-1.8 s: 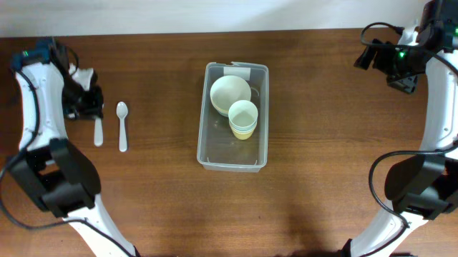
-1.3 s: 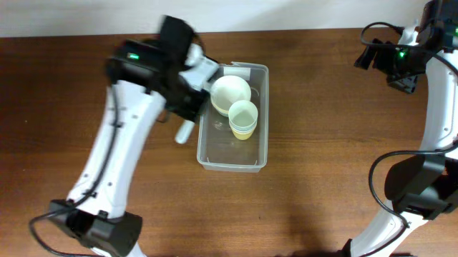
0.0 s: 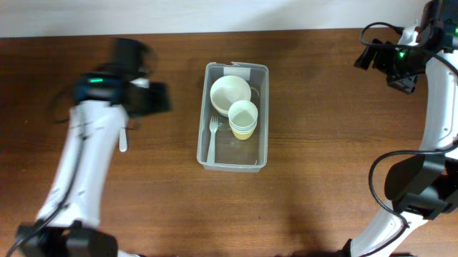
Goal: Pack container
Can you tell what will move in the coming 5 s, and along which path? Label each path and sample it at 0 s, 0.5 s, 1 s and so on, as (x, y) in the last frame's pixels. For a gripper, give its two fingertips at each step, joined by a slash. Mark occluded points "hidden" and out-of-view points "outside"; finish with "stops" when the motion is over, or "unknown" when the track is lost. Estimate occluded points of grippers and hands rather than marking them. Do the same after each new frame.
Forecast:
white plastic spoon: (122, 126) (122, 126) (122, 126) (127, 124) (186, 119) (208, 131) (220, 138) stops
robot's left gripper: (135, 110)/(169, 104) (117, 124)/(143, 118) (119, 127)/(138, 121) (128, 123)/(130, 122) (188, 115)/(191, 115) (218, 125)/(221, 125) (198, 126)/(219, 127) (89, 101)/(127, 86) (71, 106)/(108, 88) stops
robot's right gripper: (356, 64)/(386, 81) (356, 64)/(385, 81) (356, 64)/(386, 81) (356, 64)/(386, 81) (356, 64)/(385, 81) (356, 64)/(385, 81) (356, 64)/(385, 81) (356, 64)/(386, 81) (356, 64)/(385, 81) (355, 35)/(399, 44) (355, 108)/(403, 109)

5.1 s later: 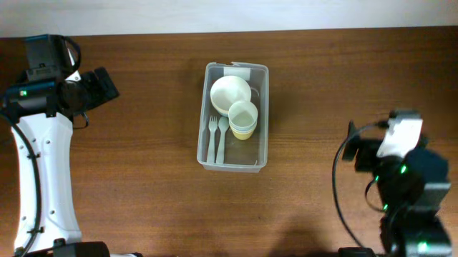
robot's left gripper: (71, 106)/(109, 88) (71, 106)/(108, 88) (71, 106)/(109, 88) (71, 106)/(108, 88) (71, 106)/(108, 88) (63, 95)/(102, 76) (77, 114)/(125, 112) (110, 166)/(150, 166) (119, 175)/(157, 176) (123, 172)/(161, 174) (123, 172)/(161, 174)
robot's right gripper: (350, 123)/(397, 124) (337, 156)/(378, 157) (333, 162)/(372, 163) stops

